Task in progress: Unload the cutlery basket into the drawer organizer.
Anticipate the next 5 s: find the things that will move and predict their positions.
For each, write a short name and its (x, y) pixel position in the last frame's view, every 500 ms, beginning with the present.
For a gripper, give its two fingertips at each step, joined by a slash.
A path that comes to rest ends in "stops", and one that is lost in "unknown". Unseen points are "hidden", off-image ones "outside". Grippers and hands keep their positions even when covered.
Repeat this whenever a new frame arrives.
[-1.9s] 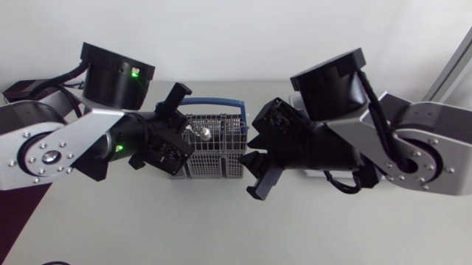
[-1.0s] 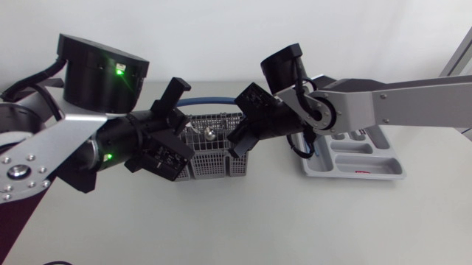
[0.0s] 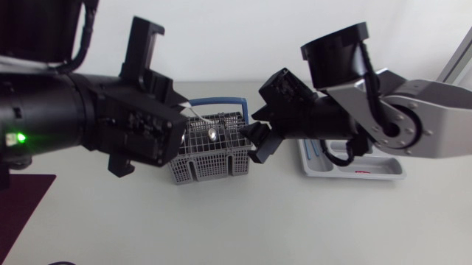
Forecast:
white plastic spoon: (194, 113) (212, 114) (230, 115) (245, 117) (245, 119) (245, 121) (273, 130) (326, 146) (351, 155) (354, 167) (352, 169)
robot's left gripper: (190, 99)/(182, 123) (221, 105)/(223, 109) (230, 115)/(233, 118) (230, 114)/(233, 117) (230, 116)/(233, 118) (233, 120)/(235, 122) (228, 64)/(254, 76) (206, 88)/(231, 102) (198, 107)/(221, 121) (196, 120)/(219, 130) (194, 125)/(217, 133)
robot's right gripper: (239, 134)/(253, 118) (261, 131)/(280, 106) (243, 129)/(260, 105) (237, 132)/(249, 114) (236, 126)/(246, 110) (238, 120)/(240, 117) (258, 130)/(260, 127) (321, 151)/(322, 149) (349, 156)/(350, 155) (355, 164)/(355, 157) (351, 163)/(356, 137)

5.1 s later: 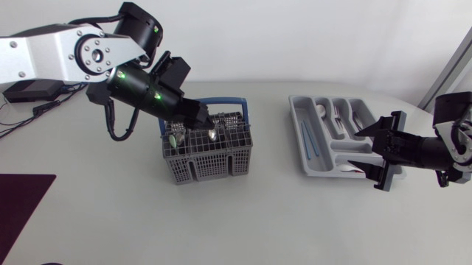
metal spoon: (213, 138) (213, 138) (213, 137) (213, 137) (212, 136) (210, 135) (211, 132) (212, 129) (221, 135) (230, 151) (245, 173)
robot's left gripper: (196, 127)/(218, 134) (205, 136)/(223, 143) (211, 138)/(224, 143) (214, 138)/(222, 141) (215, 136)/(217, 137) (214, 133)/(216, 134) (218, 135)/(220, 136) (212, 128)/(214, 129) (222, 141)/(225, 144) (232, 162)/(233, 166) (248, 196)/(248, 201)
robot's right gripper: (347, 164)/(354, 137) (328, 183)/(338, 151) (323, 187)/(333, 155) (321, 191)/(329, 157) (319, 194)/(328, 160) (319, 193)/(328, 159) (318, 194)/(327, 160) (316, 196)/(324, 161) (305, 197)/(314, 159) (297, 204)/(304, 163) (285, 220)/(287, 172)

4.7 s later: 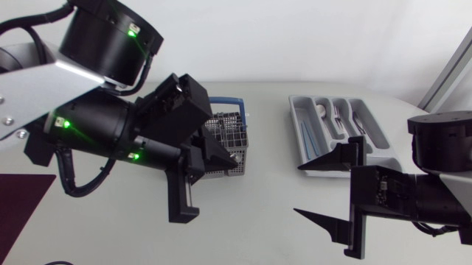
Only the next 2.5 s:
metal spoon: (235, 160) (252, 182) (269, 203) (277, 196) (308, 181) (344, 164)
robot's left gripper: (234, 173)/(235, 177) (258, 209)/(258, 214) (264, 218)/(263, 224) (269, 198)/(268, 216) (232, 118)/(241, 139) (175, 117)/(188, 137)
robot's right gripper: (293, 212)/(298, 169) (276, 228)/(275, 184) (267, 210)/(266, 200) (265, 205)/(265, 205) (309, 184)/(309, 184) (352, 162)/(352, 162)

